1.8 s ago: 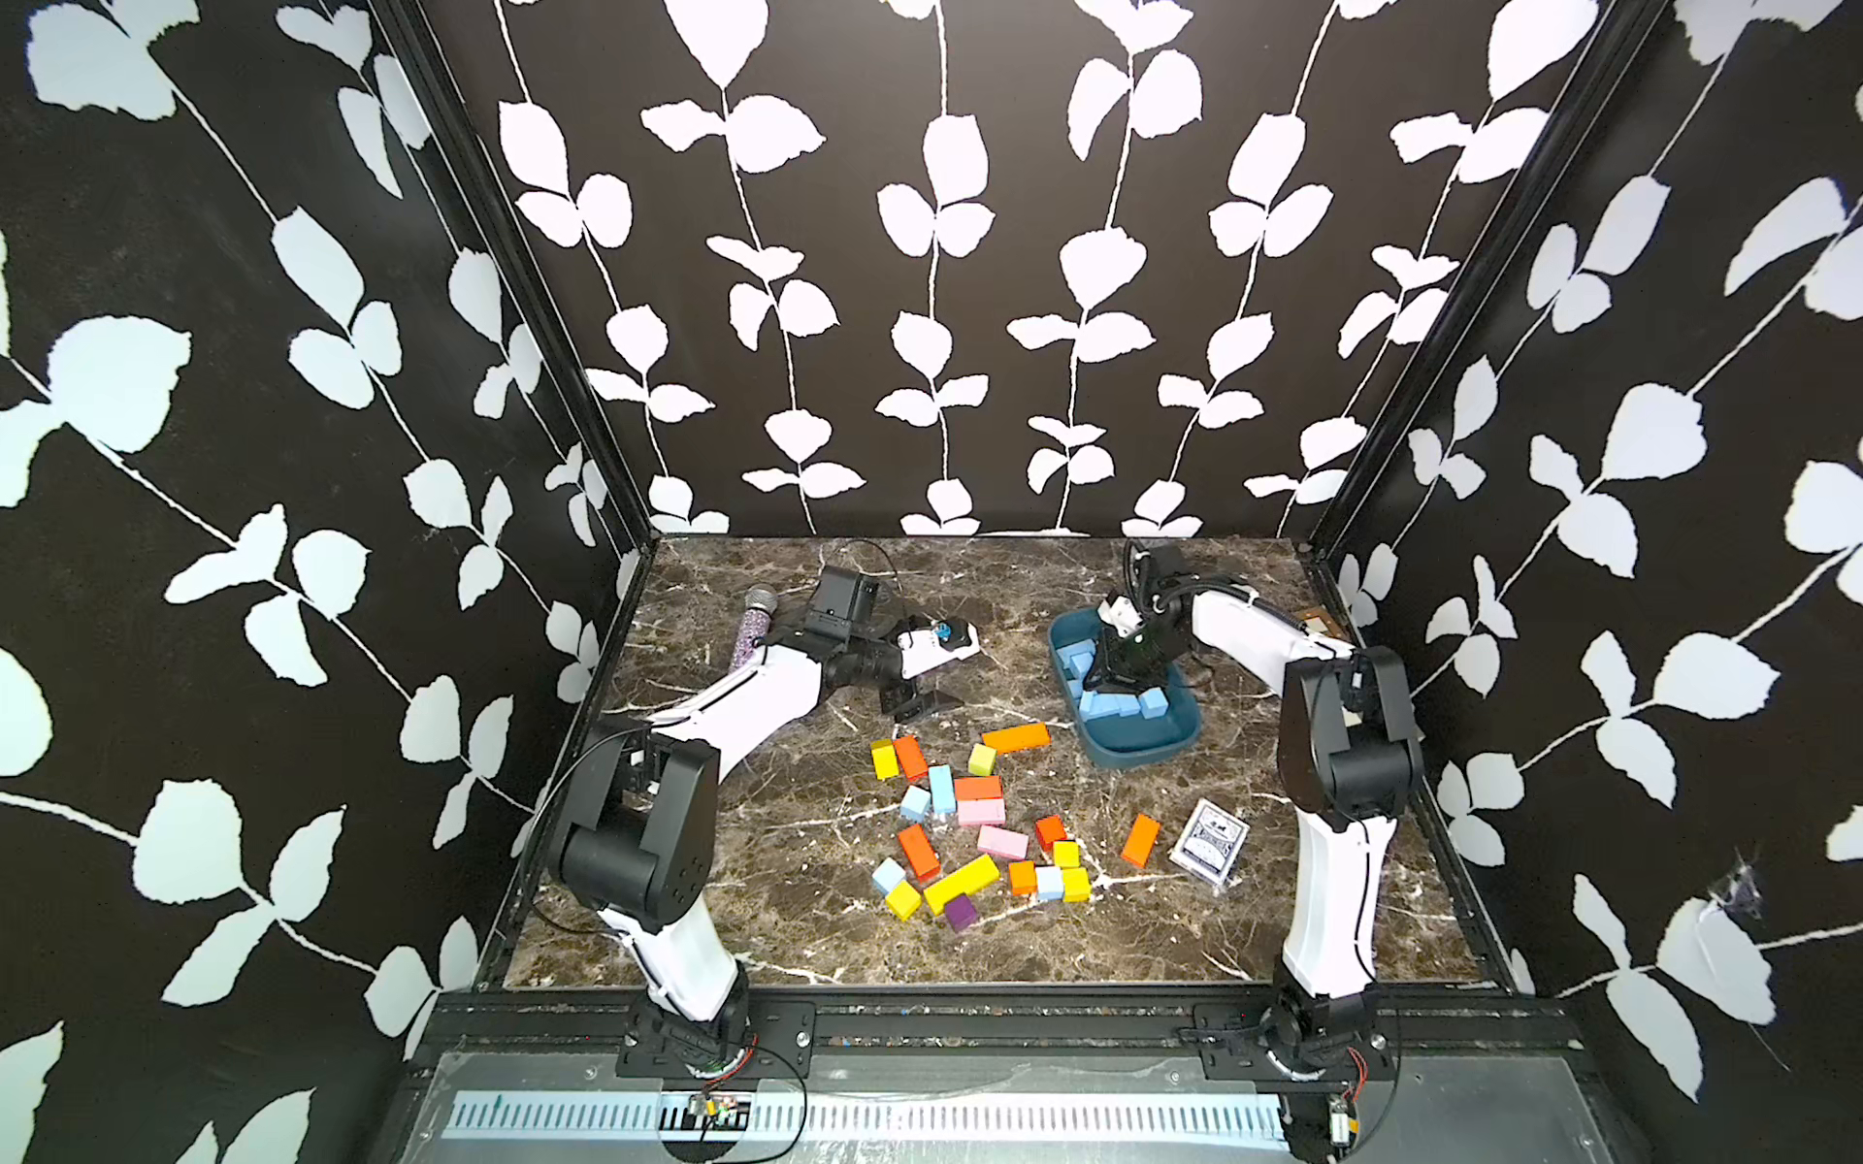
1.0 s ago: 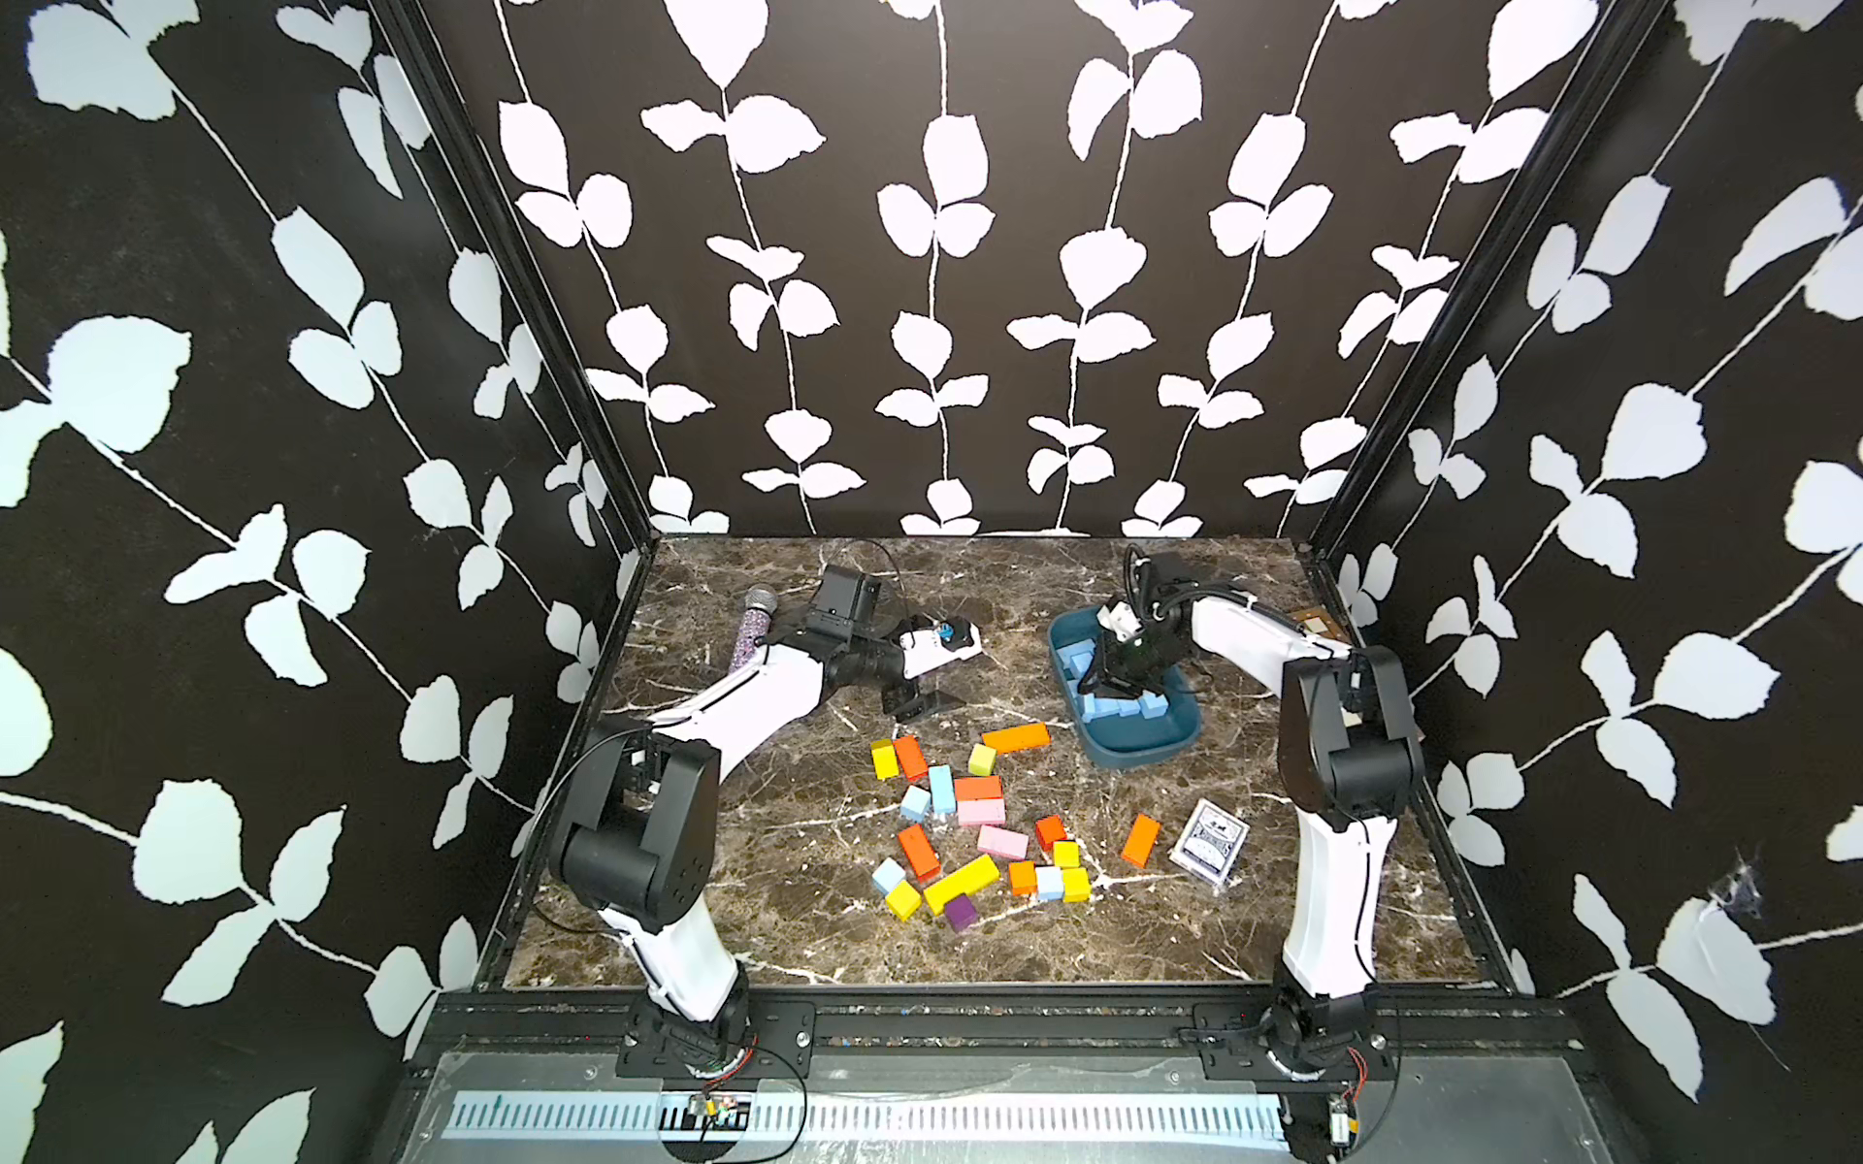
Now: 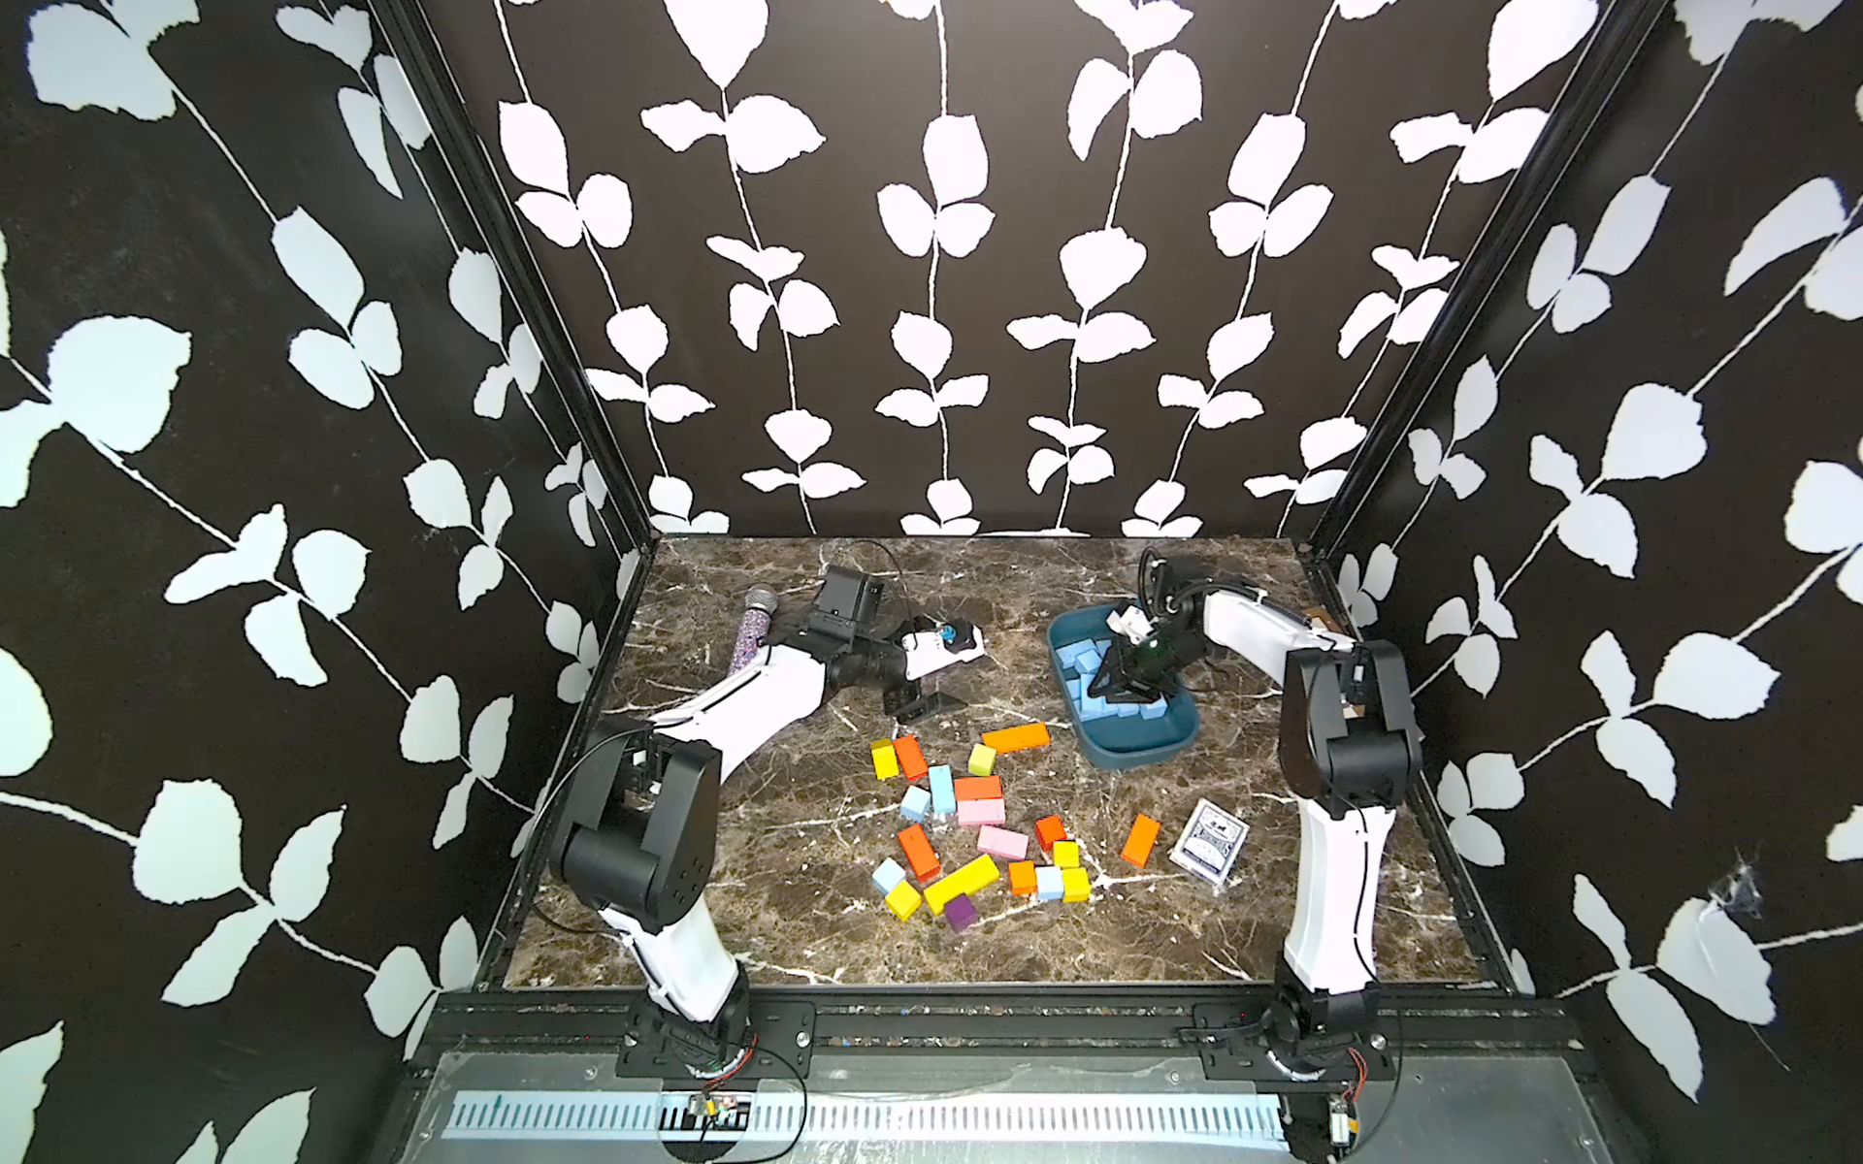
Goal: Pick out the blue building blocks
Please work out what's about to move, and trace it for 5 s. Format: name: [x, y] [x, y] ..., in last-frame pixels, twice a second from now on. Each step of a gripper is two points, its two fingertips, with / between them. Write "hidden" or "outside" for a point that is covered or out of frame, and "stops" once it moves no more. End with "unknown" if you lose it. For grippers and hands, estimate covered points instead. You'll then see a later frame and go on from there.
light blue cube: [914, 803] [914, 803] [914, 803] [914, 803] [917, 802] [921, 801] [943, 766] [977, 709] [985, 695] [1033, 679] [1104, 660]
robot's left gripper: [956, 653]/[965, 703] [957, 654]/[965, 704] [939, 683]/[945, 731] [907, 747]/[900, 792] [923, 788]/[906, 823] [927, 781]/[915, 809] [939, 779]/[932, 798] [975, 698]/[975, 719] [986, 683]/[989, 704] [984, 662]/[990, 714] [962, 679]/[971, 729]
robot's right gripper: [1090, 691]/[1104, 697] [1079, 684]/[1091, 692] [1085, 674]/[1102, 678] [1025, 726]/[1044, 726] [1014, 728]/[1033, 730] [1010, 729]/[1029, 732] [1007, 722]/[1027, 726] [974, 707]/[993, 715] [974, 691]/[989, 699] [1018, 686]/[1030, 692] [1096, 656]/[1112, 659]

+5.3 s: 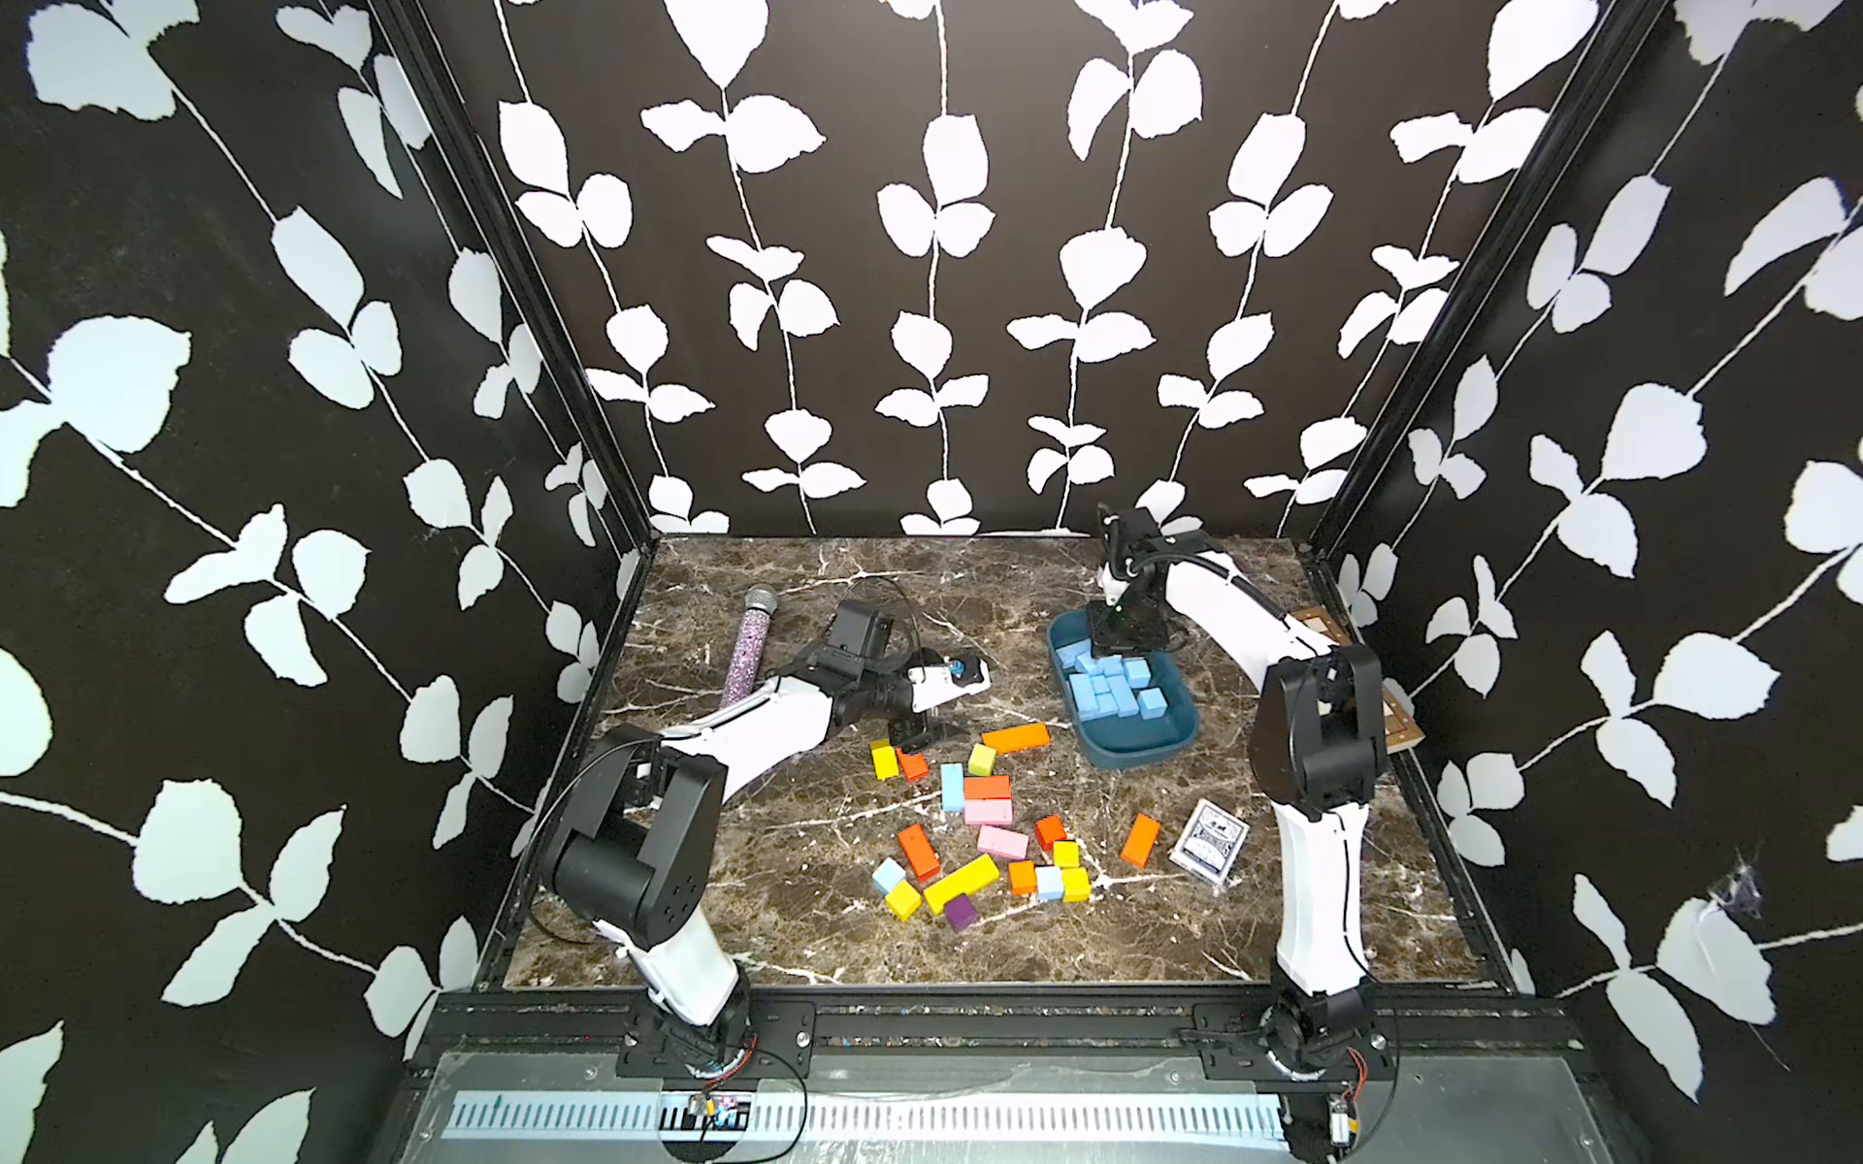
long light blue block: [952, 792] [952, 792] [952, 792] [952, 792] [952, 792] [952, 792] [952, 792] [956, 789] [962, 772] [968, 747] [978, 737]
robot's left gripper: [959, 683]/[968, 732] [957, 684]/[966, 732] [957, 689]/[965, 736] [955, 699]/[958, 746] [954, 742]/[950, 791] [953, 759]/[950, 811] [950, 766]/[948, 817] [954, 770]/[952, 809] [955, 773]/[952, 811] [973, 726]/[972, 767] [987, 707]/[989, 749]
robot's right gripper: [1094, 652]/[1110, 653] [1094, 641]/[1110, 640] [1094, 641]/[1115, 640] [1098, 642]/[1121, 642] [1083, 680]/[1104, 686] [1072, 721]/[1092, 729] [1066, 714]/[1086, 722] [1065, 713]/[1085, 721] [1059, 714]/[1079, 721] [1026, 721]/[1043, 728] [1004, 721]/[1019, 730]

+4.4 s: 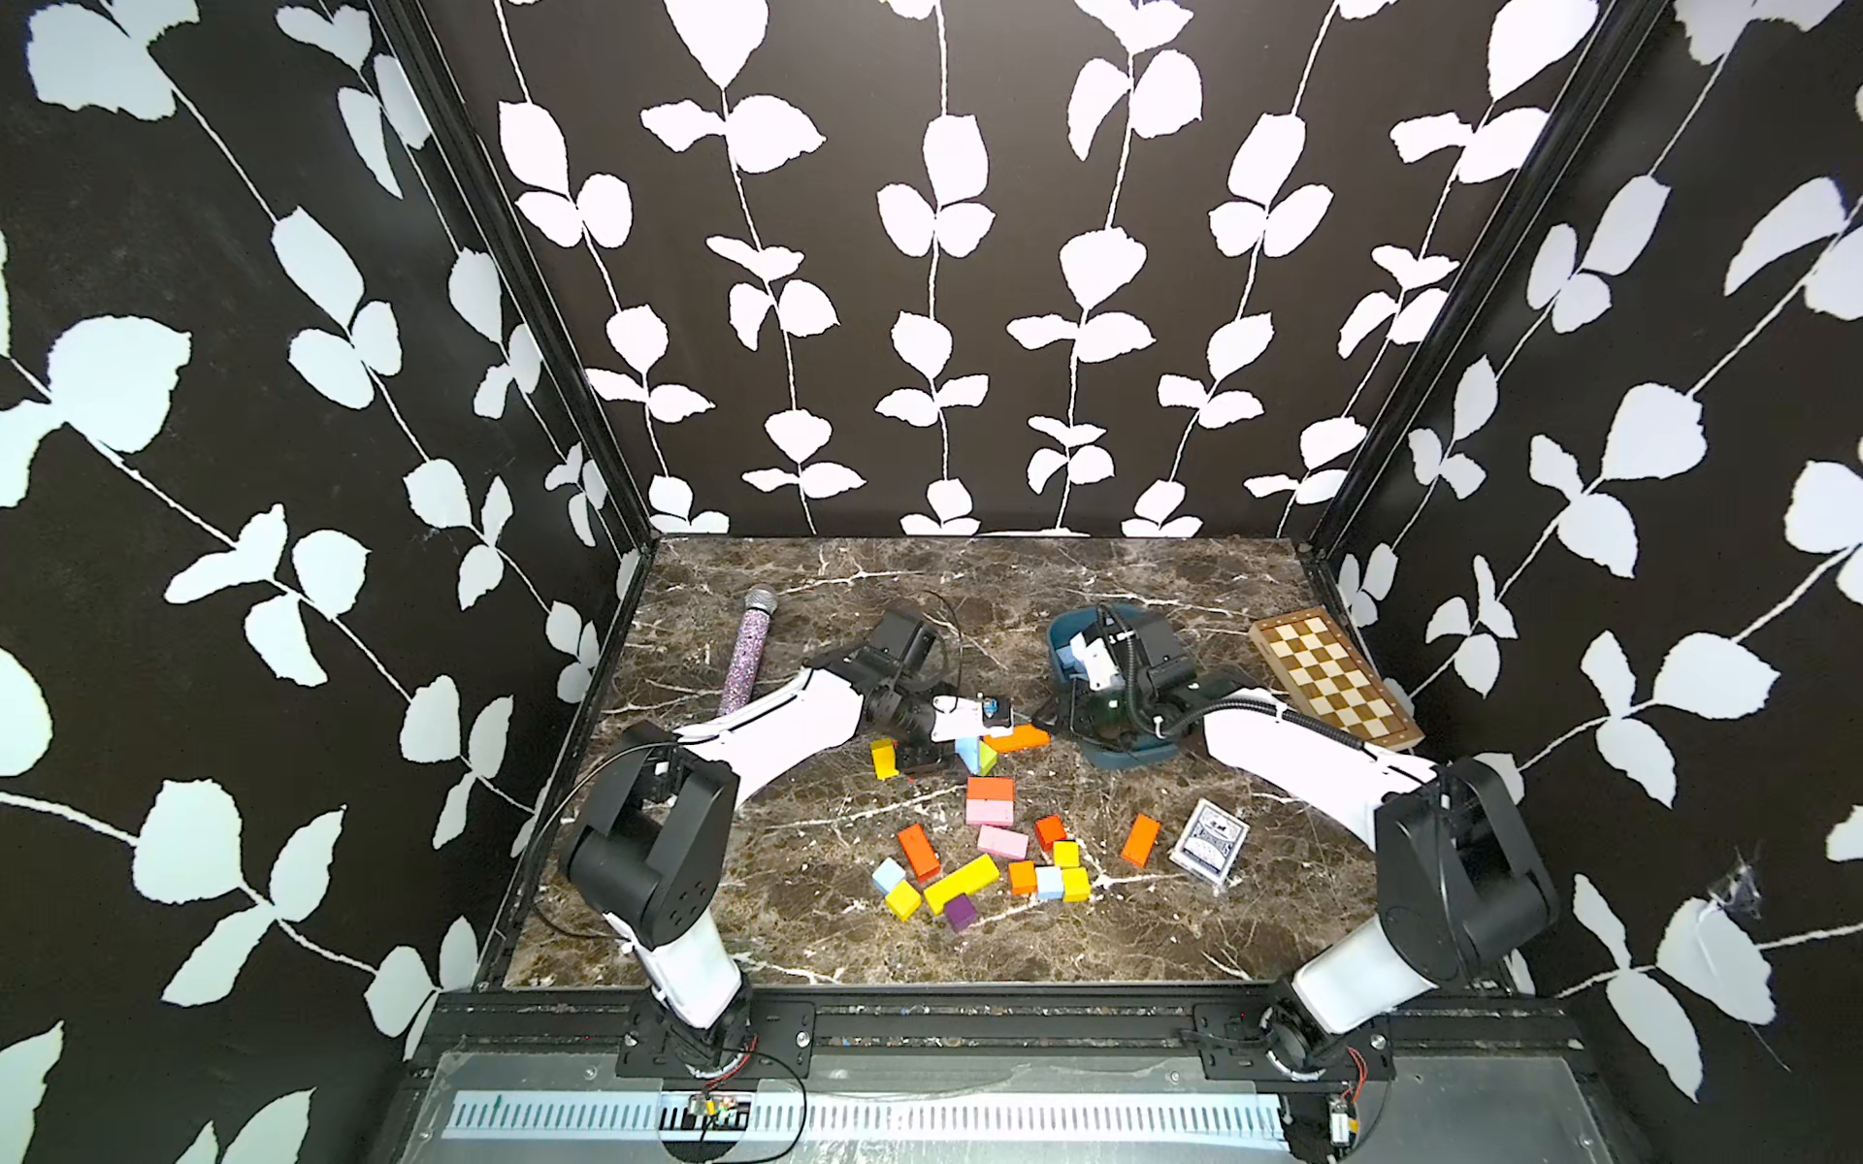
long light blue block: [967, 748] [976, 738] [986, 728] [994, 720] [1017, 707] [1078, 690] [1111, 691] stops
robot's left gripper: [969, 728]/[969, 770] [987, 709]/[989, 750] [989, 705]/[993, 746] [997, 696]/[1001, 737] [1002, 687]/[1008, 733] stops
robot's right gripper: [1032, 721]/[1050, 728] [1006, 720]/[1020, 729] [998, 710]/[1012, 719] [995, 711]/[1005, 718] [1001, 704]/[1004, 706] [1099, 666]/[1103, 670] [1105, 687]/[1109, 690] [1101, 690]/[1109, 695] [1104, 688]/[1116, 695] [1100, 684]/[1108, 689] [1119, 679]/[1128, 683]

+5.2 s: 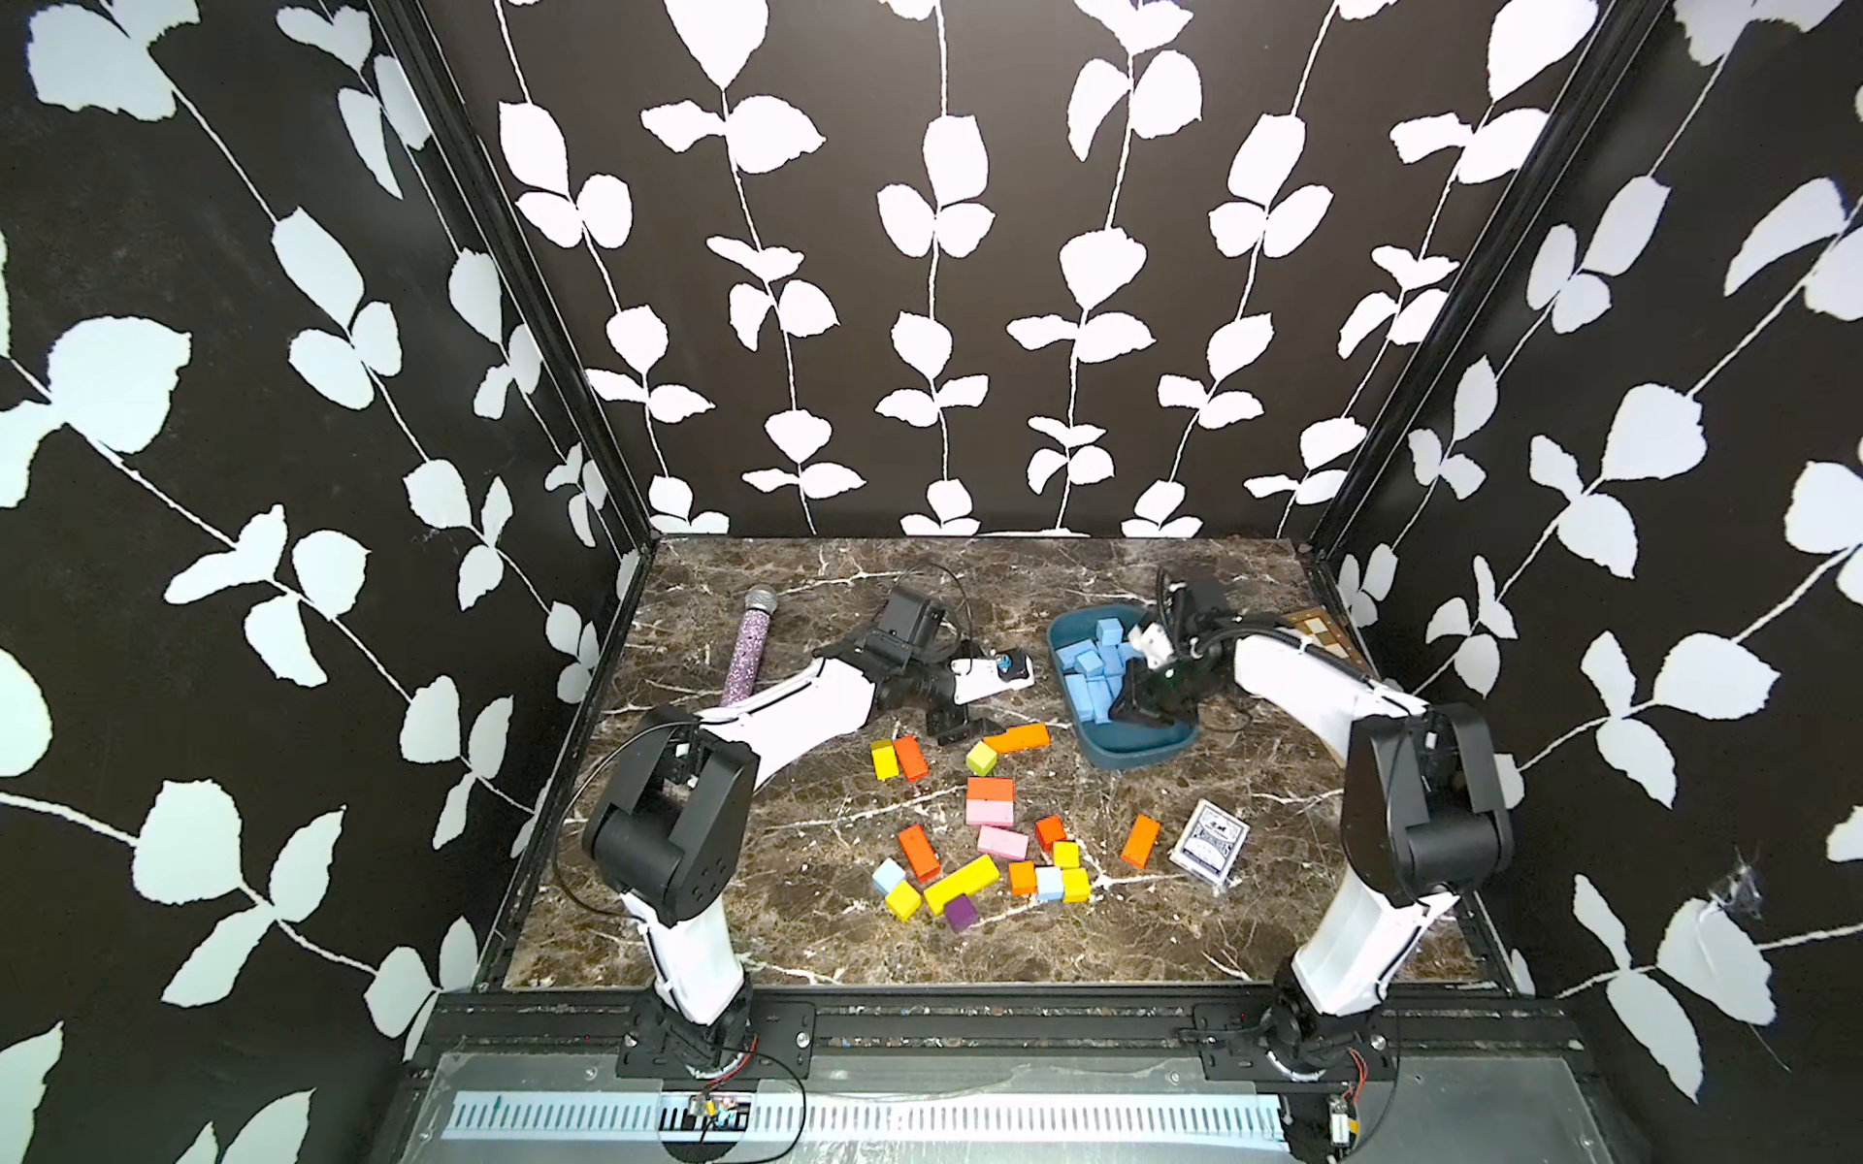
light blue cube: [888, 876] [888, 876] [888, 876] [888, 876] [888, 876] [888, 876] [888, 876] [888, 876] [885, 867] [914, 818] [946, 748]
robot's left gripper: [996, 678]/[1003, 729] [990, 684]/[997, 734] [987, 684]/[994, 734] [978, 689]/[984, 739] [917, 766]/[897, 811] [896, 843]/[867, 877] [905, 856]/[876, 888] [903, 867]/[882, 892] [904, 857]/[890, 875] [925, 804]/[917, 826] [957, 716]/[959, 736]
robot's right gripper: [1110, 714]/[1116, 717] [1102, 730]/[1106, 731] [1099, 722]/[1104, 724] [1097, 718]/[1105, 721] [1074, 710]/[1086, 713] [1049, 712]/[1062, 715] [1047, 721]/[1060, 724] [1047, 725]/[1061, 728] [1047, 723]/[1061, 726] [1032, 696]/[1047, 700] [991, 699]/[1009, 707]

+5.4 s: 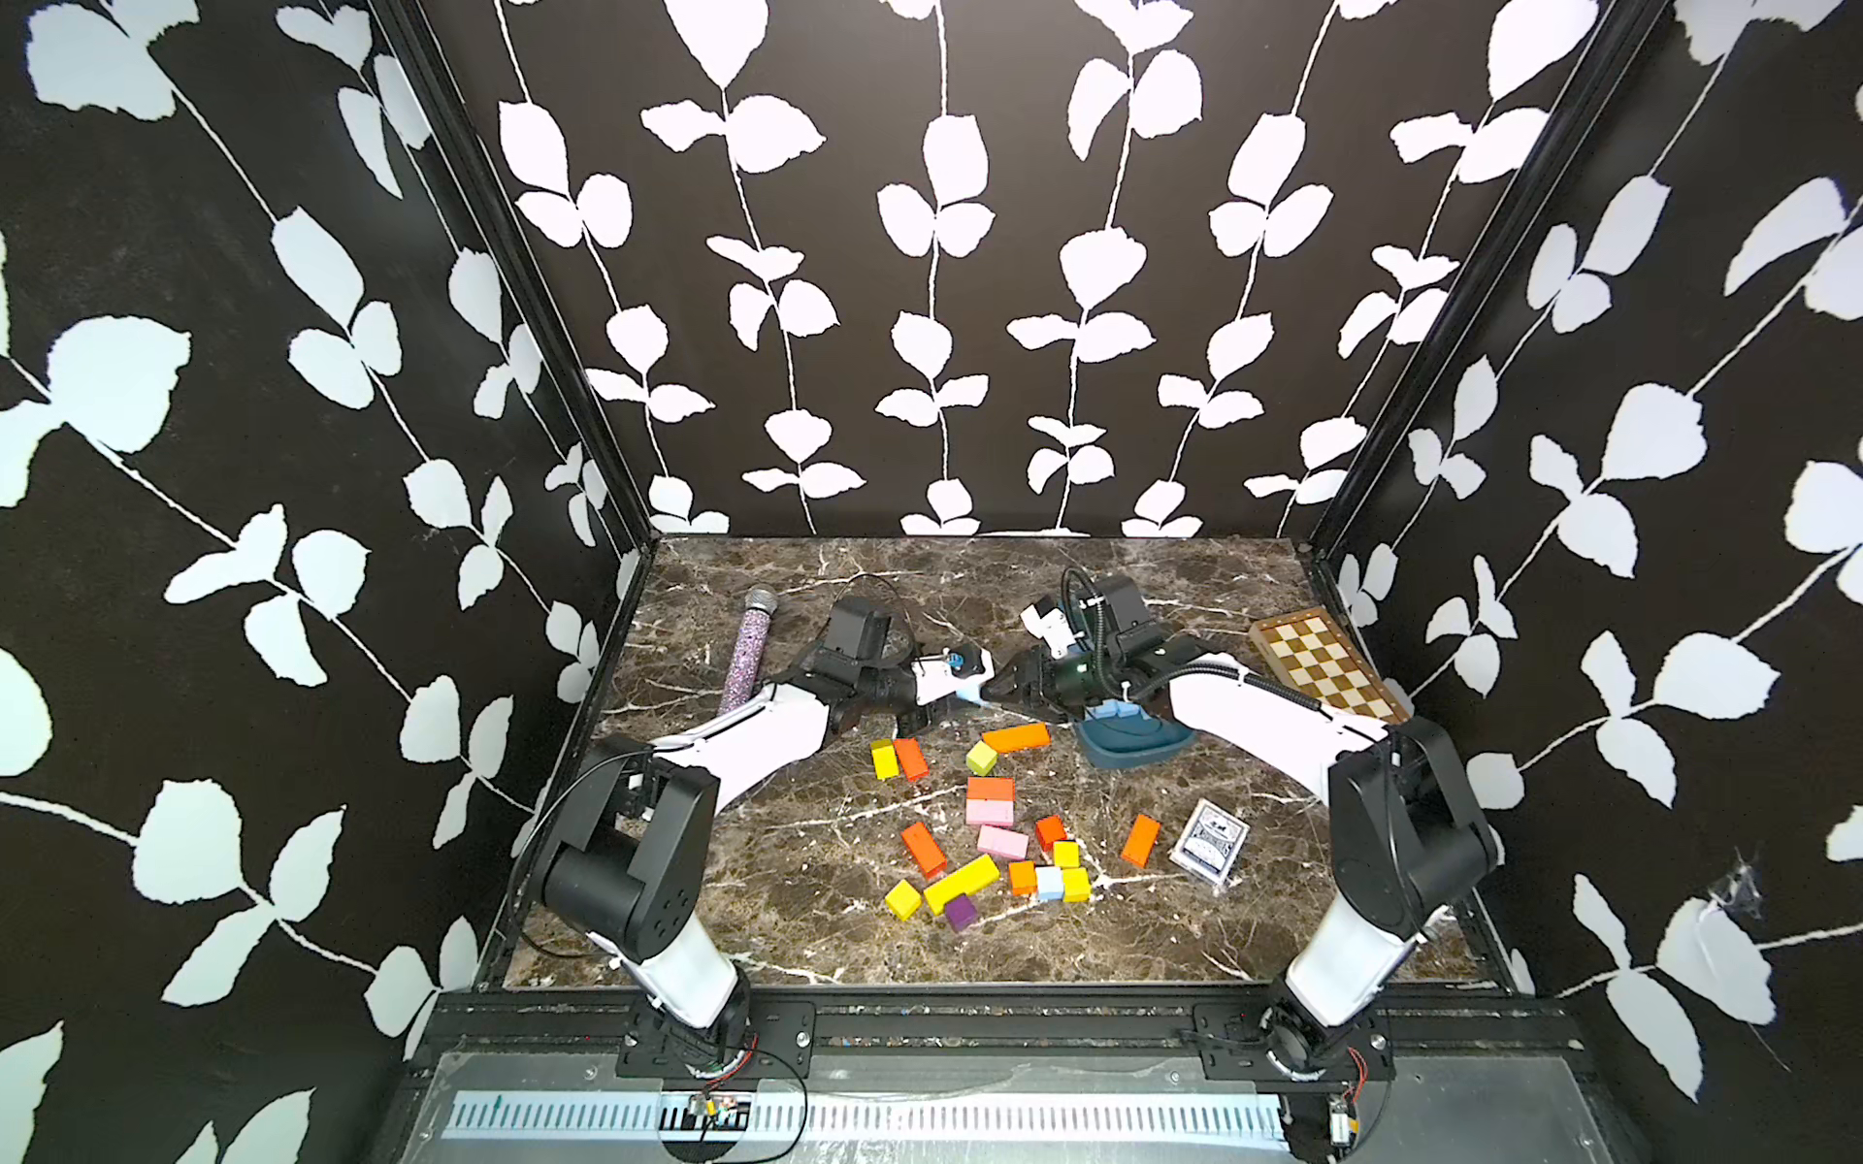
light blue cube: [972, 693] [979, 691] [986, 690] [1009, 683] [1057, 666] [1105, 649] [1115, 647] [1115, 648] [1115, 650] hidden hidden
robot's left gripper: [973, 683]/[977, 703] [980, 676]/[984, 696] [984, 676]/[988, 695] [983, 659]/[992, 704] [977, 668]/[984, 713] [976, 668]/[982, 713] [976, 668]/[982, 712] [974, 671]/[980, 715] [973, 673]/[979, 717] [965, 704]/[970, 748] [917, 716]/[929, 761]
robot's right gripper: [983, 693]/[1000, 704] [975, 675]/[990, 687] [975, 678]/[985, 686] [1020, 676]/[1031, 683] [1104, 664]/[1119, 667] [1110, 657]/[1126, 658] [1104, 655]/[1120, 655] [1102, 646]/[1121, 645] [1108, 657]/[1129, 656] [1083, 716]/[1108, 705] [1076, 803]/[1083, 766]

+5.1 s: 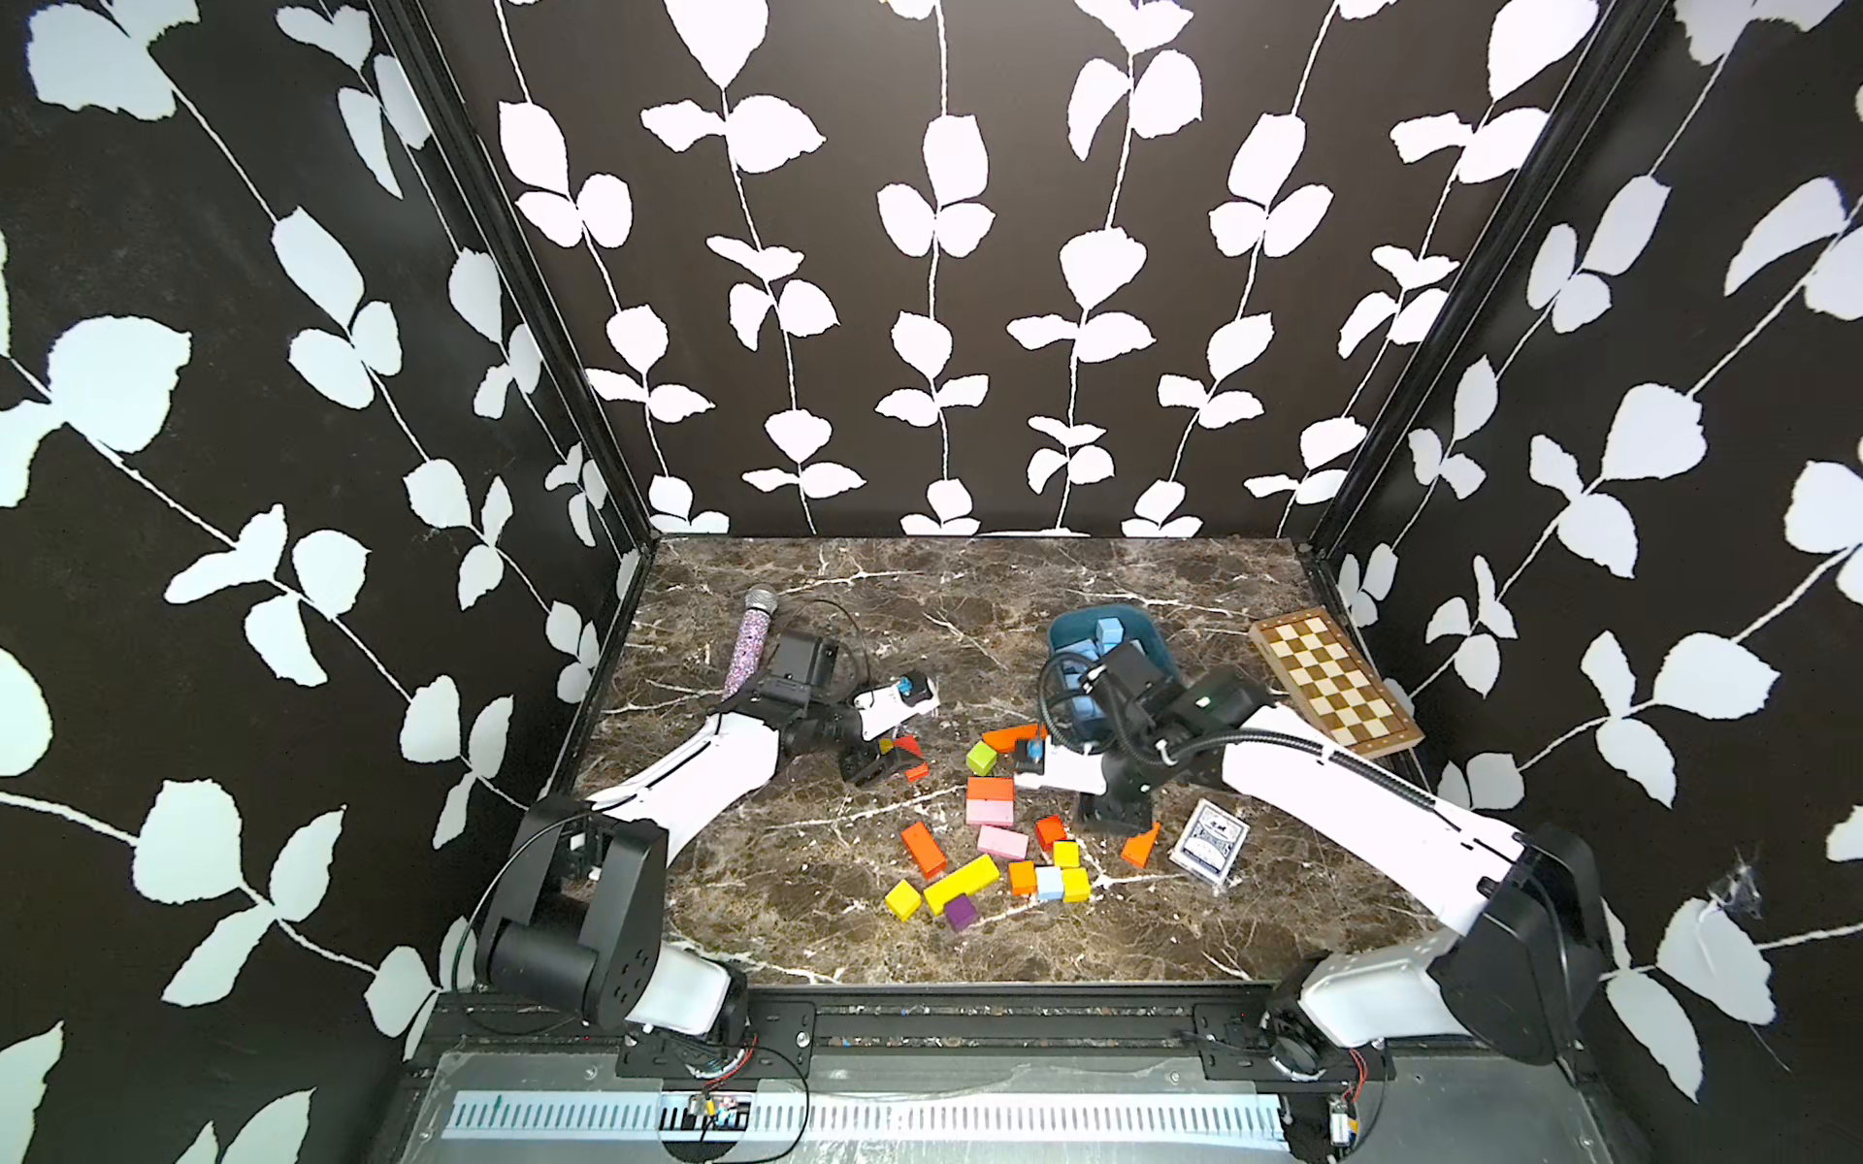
light blue cube: [1048, 882] [1048, 882] [1048, 882] [1048, 876] [1048, 861] hidden hidden hidden [1109, 663] stops
robot's left gripper: [903, 717]/[918, 759] [869, 727]/[890, 765] [867, 731]/[889, 769] [867, 730]/[889, 768] [871, 730]/[891, 769] [883, 716]/[902, 757] [916, 702]/[932, 752] stops
robot's right gripper: [1072, 831]/[1072, 792] [1058, 897]/[1048, 857] [1049, 902]/[1041, 866] [1045, 898]/[1041, 879] [1049, 890]/[1046, 870] [1058, 776]/[1066, 760] [1109, 680]/[1124, 675] [1111, 678]/[1126, 676] [1108, 673]/[1124, 671] [1110, 663]/[1143, 660] [1143, 676]/[1179, 686]

